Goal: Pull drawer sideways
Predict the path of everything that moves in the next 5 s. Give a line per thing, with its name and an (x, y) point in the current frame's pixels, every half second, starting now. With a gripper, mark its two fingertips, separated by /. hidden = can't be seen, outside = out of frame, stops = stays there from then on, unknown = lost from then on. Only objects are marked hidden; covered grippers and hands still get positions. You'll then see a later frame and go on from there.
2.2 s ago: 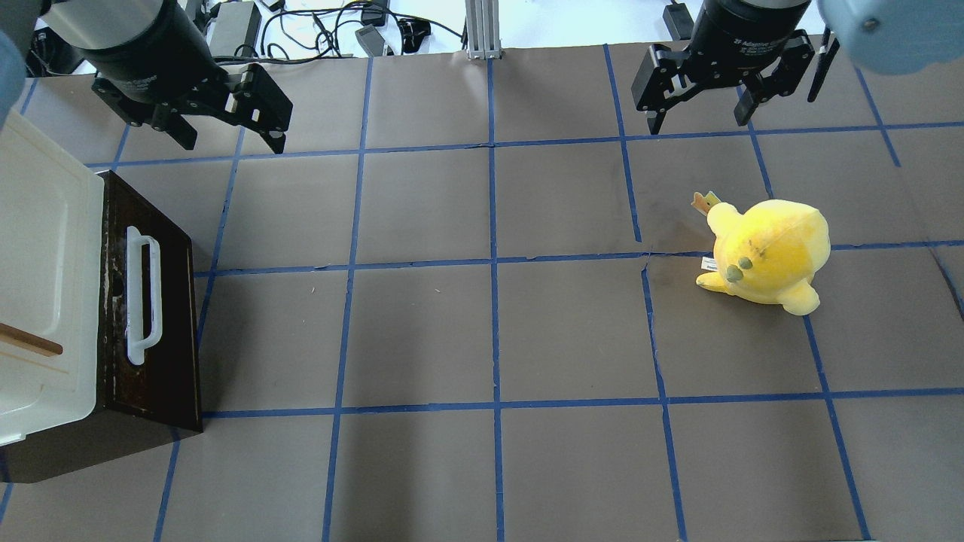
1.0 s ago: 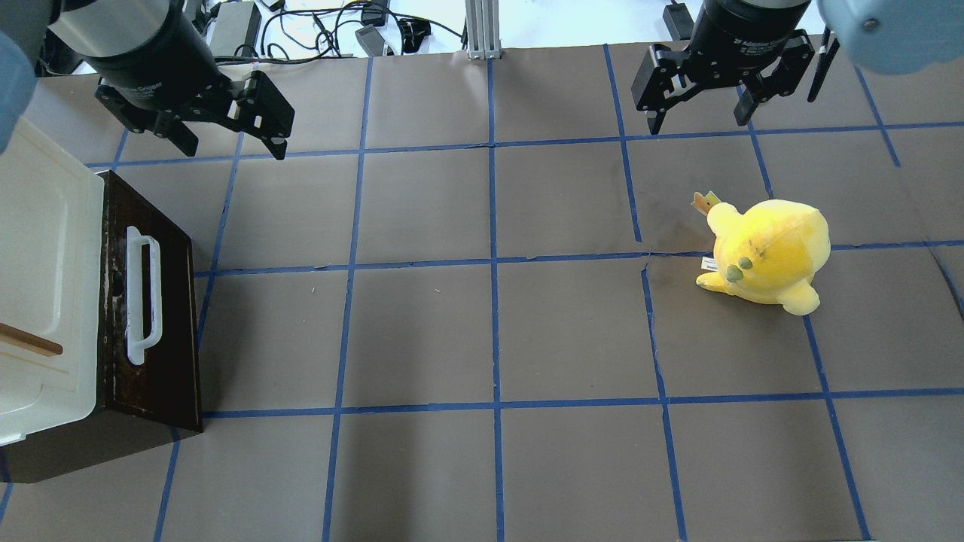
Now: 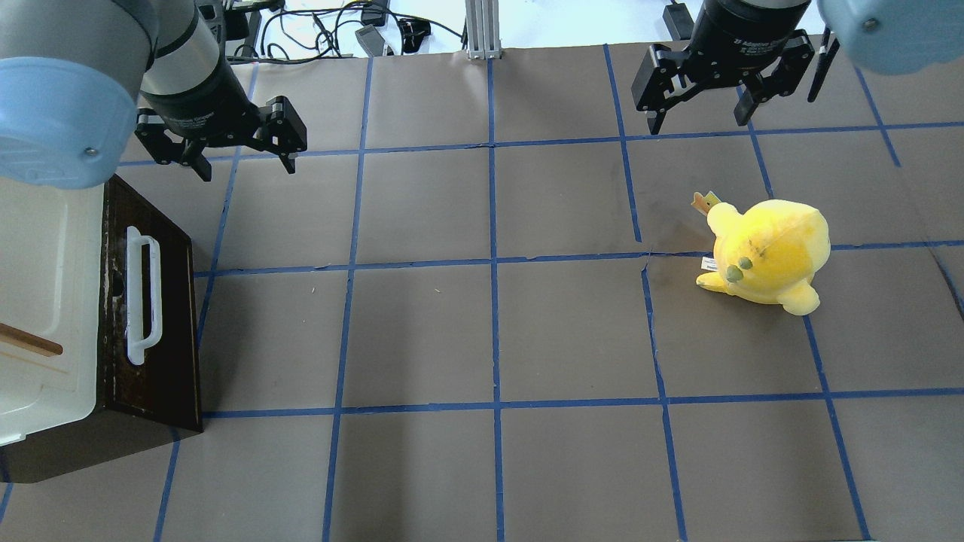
robot's left gripper: (215, 177)/(291, 168) (165, 205)/(245, 207) (170, 236)/(244, 237) (184, 255)/(249, 263) (178, 253)/(235, 274) (161, 262)/(214, 290) (154, 267)/(205, 299) (141, 266)/(193, 299) (129, 264)/(179, 297) (128, 266)/(172, 295) (130, 270)/(169, 295)

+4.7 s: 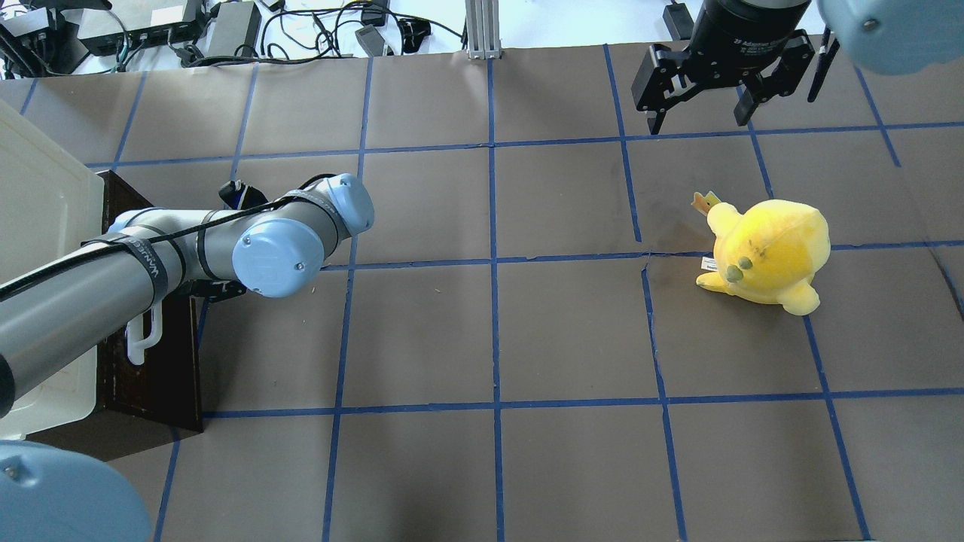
robot's left gripper: (128, 268)/(171, 295) (130, 271)/(168, 295) (132, 274)/(163, 294) (131, 276)/(160, 295) (133, 280)/(158, 295) (135, 281)/(156, 295) (136, 282)/(156, 294) (139, 284)/(153, 292) (141, 282)/(154, 290) (142, 276)/(155, 284) (150, 274)/(163, 282)

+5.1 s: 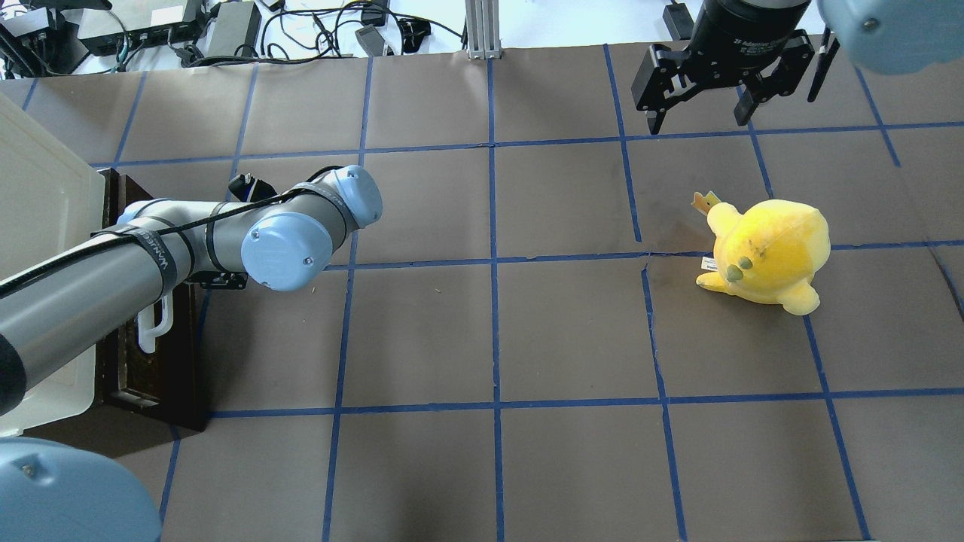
brown wooden drawer with white handle: (107, 291) (115, 291) (124, 287) (133, 285) (142, 282) (151, 280) (153, 279) (156, 279) (162, 279) stops
robot's left gripper: (152, 273)/(165, 281) (161, 278)/(174, 286) (174, 270)/(187, 278) (188, 266)/(201, 274) (197, 260)/(210, 268) (207, 255)/(219, 263) (210, 252)/(223, 260) (214, 251)/(226, 259) (224, 249)/(236, 257) (229, 250)/(242, 257) (220, 239)/(263, 266)

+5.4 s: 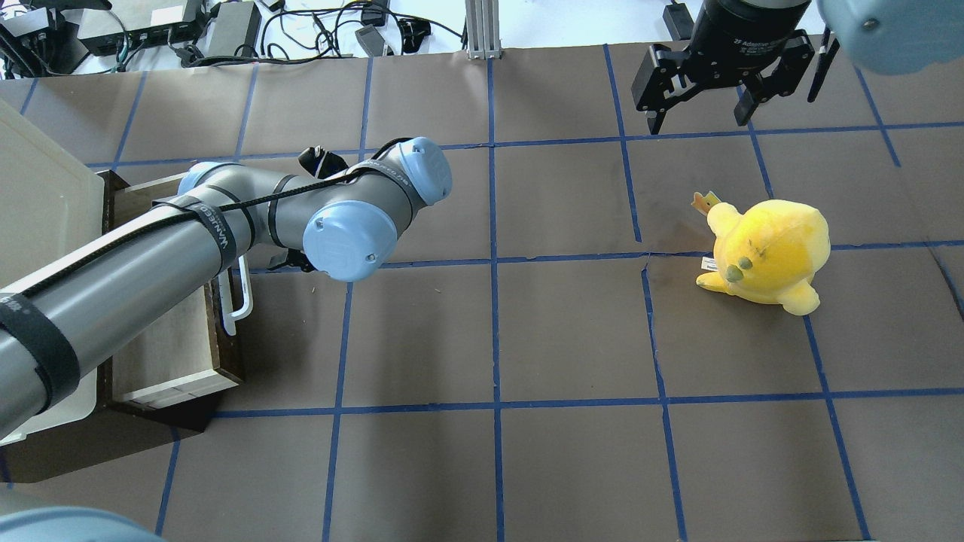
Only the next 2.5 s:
robot's left gripper: (218, 232)/(269, 264) (249, 212)/(308, 239) (284, 175)/(352, 197) (280, 167)/(353, 180) (257, 161)/(330, 176) (236, 157)/(313, 173)

